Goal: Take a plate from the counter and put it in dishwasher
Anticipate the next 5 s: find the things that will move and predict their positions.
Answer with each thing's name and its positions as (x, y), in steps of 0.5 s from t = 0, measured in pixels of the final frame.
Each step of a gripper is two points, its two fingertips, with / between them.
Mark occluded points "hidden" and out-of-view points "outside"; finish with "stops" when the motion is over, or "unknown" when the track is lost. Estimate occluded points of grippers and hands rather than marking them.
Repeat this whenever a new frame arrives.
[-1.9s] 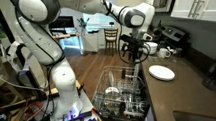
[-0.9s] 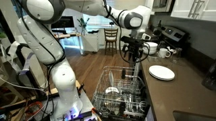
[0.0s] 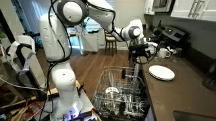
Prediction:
gripper: (148, 63)/(137, 63) (150, 62)/(139, 64) (154, 61)/(144, 64) (157, 58)/(148, 63) (158, 59)/(149, 63) (158, 61)/(149, 65) (156, 63)/(147, 67) (156, 65)/(147, 69) (156, 66)/(150, 69) (158, 65)/(151, 68) (157, 67)/(154, 69)

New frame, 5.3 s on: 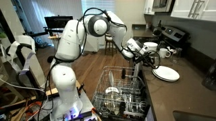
gripper: (156, 67)/(154, 68) (157, 66)/(153, 68) (158, 66)/(153, 69) (159, 65)/(152, 69) (160, 65)/(152, 69) (160, 65)/(152, 70) (161, 64)/(153, 69) (162, 64)/(154, 69) (162, 64)/(155, 69) (162, 65)/(155, 70) (162, 66)/(157, 70)

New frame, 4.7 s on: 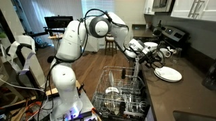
white plate: (168, 74) (171, 74) (172, 74) (170, 72) (167, 71) (166, 71) (167, 71) (167, 70) (165, 67) (161, 65) (156, 65)
gripper: (163, 65)/(156, 70) (162, 68)/(158, 70) (159, 69)/(159, 69) (158, 68)/(157, 68) (155, 66)/(154, 66) (156, 66)/(154, 67) (157, 67)/(156, 68) (158, 66)/(157, 66) (156, 63)/(155, 63) (152, 61)/(151, 61) (150, 60)/(149, 61)

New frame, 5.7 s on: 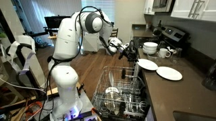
white plate: (147, 65) (145, 65) (141, 66) (135, 64) (131, 66) (130, 67) (129, 68) (125, 70) (121, 73) (119, 74) (118, 75)
gripper: (139, 61)/(138, 62) (137, 62)/(137, 62) (132, 63)/(132, 64) (127, 62)/(127, 63) (124, 63)/(123, 63) (123, 64)/(123, 64) (123, 62)/(123, 62) (120, 66)/(119, 66) (117, 68)/(116, 68) (115, 67)/(115, 67) (115, 69)/(115, 69)

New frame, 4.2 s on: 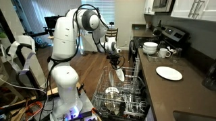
white plate: (120, 74) (118, 74) (118, 76) (118, 76) (116, 73) (114, 74) (113, 77) (114, 78) (114, 79) stops
gripper: (116, 68)/(116, 68) (115, 68)/(115, 68) (115, 70)/(115, 69) (115, 70)/(115, 70) (113, 66)/(113, 66) (112, 67)/(112, 67) (112, 69)/(111, 69) (112, 70)/(112, 70) (113, 71)/(112, 71) (113, 73)/(113, 73) (113, 73)/(113, 73)

